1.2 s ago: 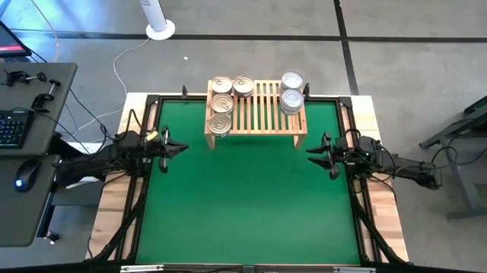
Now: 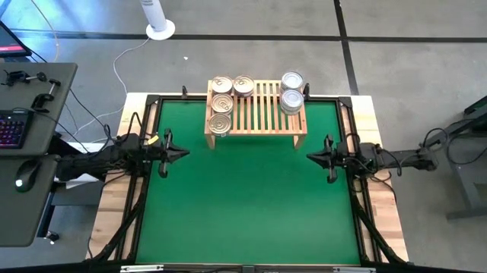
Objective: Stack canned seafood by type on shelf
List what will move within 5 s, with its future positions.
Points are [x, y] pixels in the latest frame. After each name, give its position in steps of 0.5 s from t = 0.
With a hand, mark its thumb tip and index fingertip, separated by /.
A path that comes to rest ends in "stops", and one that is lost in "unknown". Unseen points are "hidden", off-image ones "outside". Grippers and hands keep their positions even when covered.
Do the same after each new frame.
human hand: outside outside outside outside outside outside [0, 197]/[6, 184] [0, 180]/[8, 167] [3, 180]/[12, 166] [5, 179]/[16, 165] [7, 179]/[19, 165]

